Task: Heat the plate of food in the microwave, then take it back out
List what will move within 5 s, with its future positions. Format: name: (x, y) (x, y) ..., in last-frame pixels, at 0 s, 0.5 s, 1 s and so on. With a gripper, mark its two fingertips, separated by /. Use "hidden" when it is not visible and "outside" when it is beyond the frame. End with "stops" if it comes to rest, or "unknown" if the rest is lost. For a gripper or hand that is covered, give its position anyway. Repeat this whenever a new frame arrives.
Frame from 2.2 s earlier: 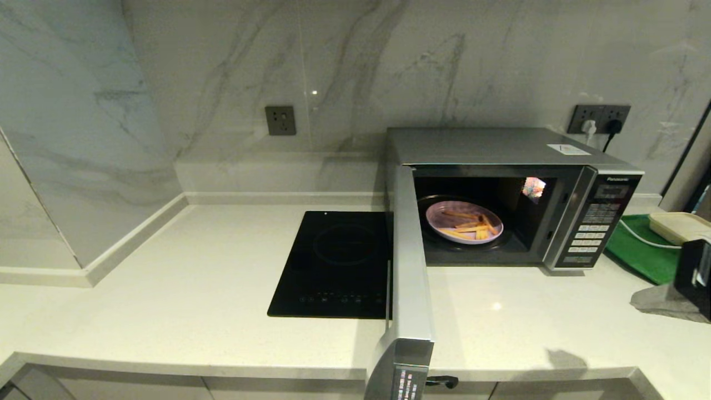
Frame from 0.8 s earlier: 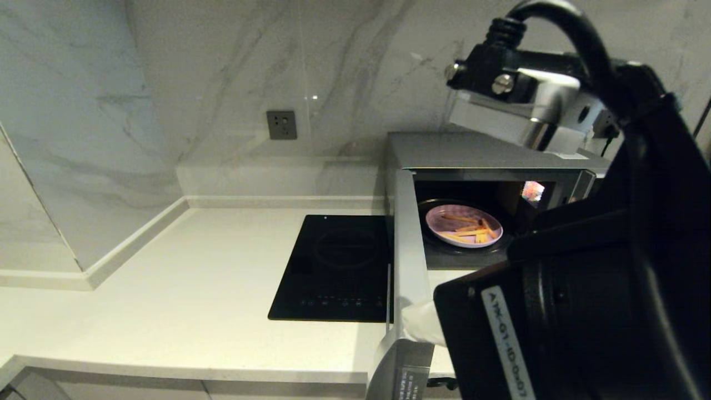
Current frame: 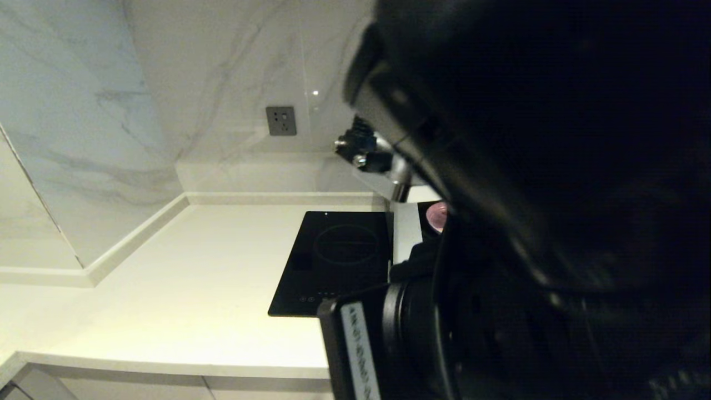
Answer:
microwave door with dark glass: (407, 298) (407, 298) (407, 298) (425, 298) (481, 300) (509, 266) (505, 238) (504, 235) (501, 228) (498, 222) (498, 222)
robot's right gripper: (353, 317)/(356, 316) (406, 242)/(408, 242) (393, 238)/(395, 238) (385, 262)/(387, 262) (433, 266)/(434, 266) (536, 227)/(538, 227) (577, 225)/(578, 225) (593, 211)/(595, 212) (595, 216)/(596, 217) (588, 204)/(589, 204) (570, 188)/(571, 189)

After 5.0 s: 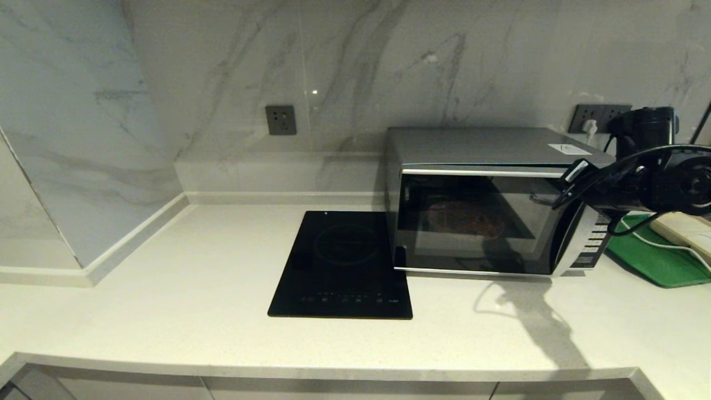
robot's right gripper: (570, 188)/(571, 189) (569, 178)/(570, 179) (570, 176)/(571, 176) (566, 172)/(567, 173) (590, 179)/(591, 180) (674, 227)/(675, 228) (640, 289)/(641, 290) (604, 281)/(604, 281) (592, 267)/(592, 268) (588, 265)/(589, 266) (579, 261)/(579, 261)

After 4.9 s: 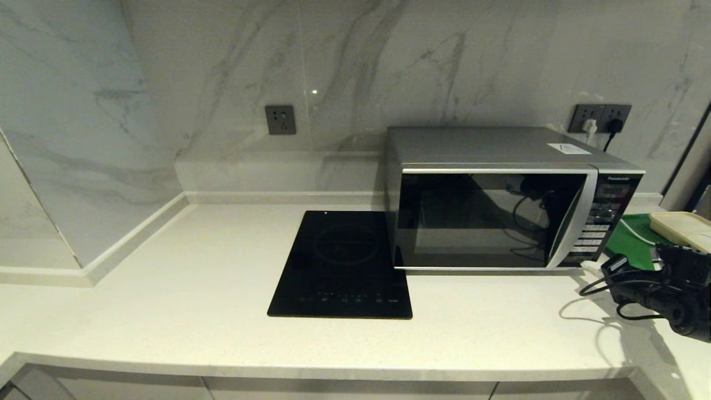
robot's right gripper: (580, 261)/(580, 262) (576, 258)/(576, 259) (576, 255)/(577, 256) (578, 262)/(578, 263) (616, 292)/(616, 293) (643, 277)/(644, 278) (656, 159)/(657, 159) (540, 71)/(541, 72) outside stops

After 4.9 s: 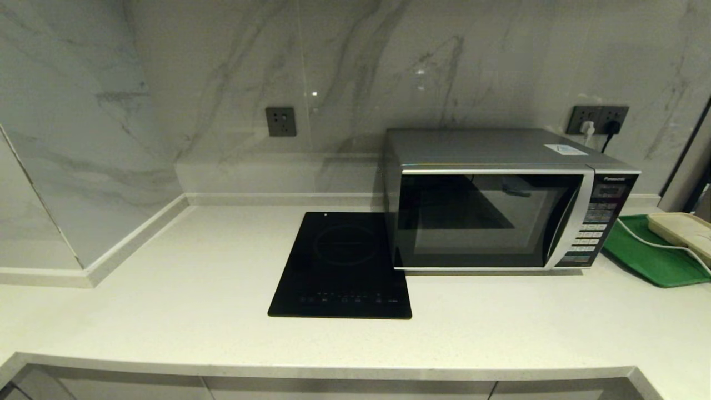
robot's right gripper: outside outside outside outside outside outside outside outside (626, 189)/(631, 189) (559, 223)/(604, 224) (555, 230)/(607, 238)

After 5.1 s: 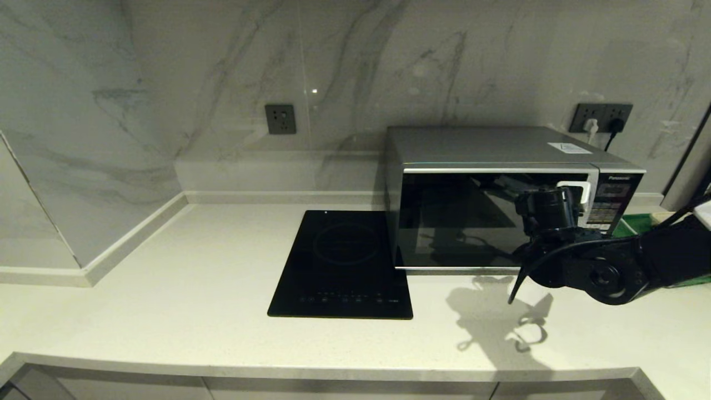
robot's right gripper: (555, 229)/(607, 239) (544, 222)/(595, 233) (546, 221)/(595, 232) (557, 221)/(606, 235) (565, 227)/(615, 244) (579, 230)/(634, 250) (574, 231)/(629, 250) (552, 222)/(603, 239) (572, 223)/(622, 243) (589, 229)/(644, 252) (584, 240)/(643, 263)

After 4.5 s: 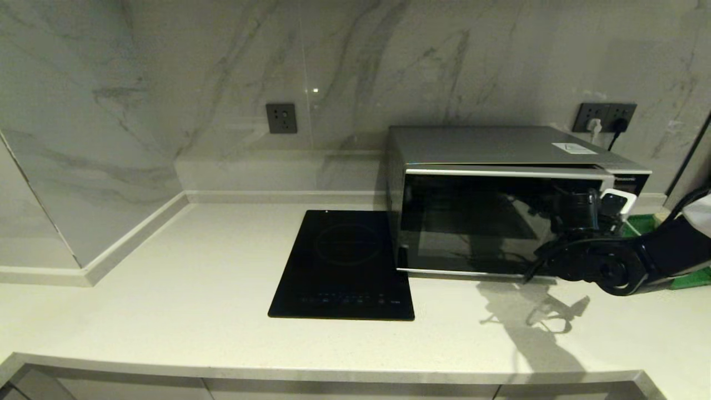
microwave door with dark glass: (500, 222) (501, 226) (502, 228) (502, 228) (502, 228) (502, 228) (502, 228) (502, 228) (502, 228) (504, 230) (511, 240)
robot's right gripper: (591, 230)/(646, 254) (580, 240)/(639, 263) (537, 227)/(604, 242) (570, 142)/(639, 172) (568, 138)/(603, 182) (572, 146)/(574, 149) (575, 152)/(576, 153) (597, 158)/(598, 159) (605, 166)/(606, 167) (599, 174)/(599, 175) (652, 162)/(653, 163)

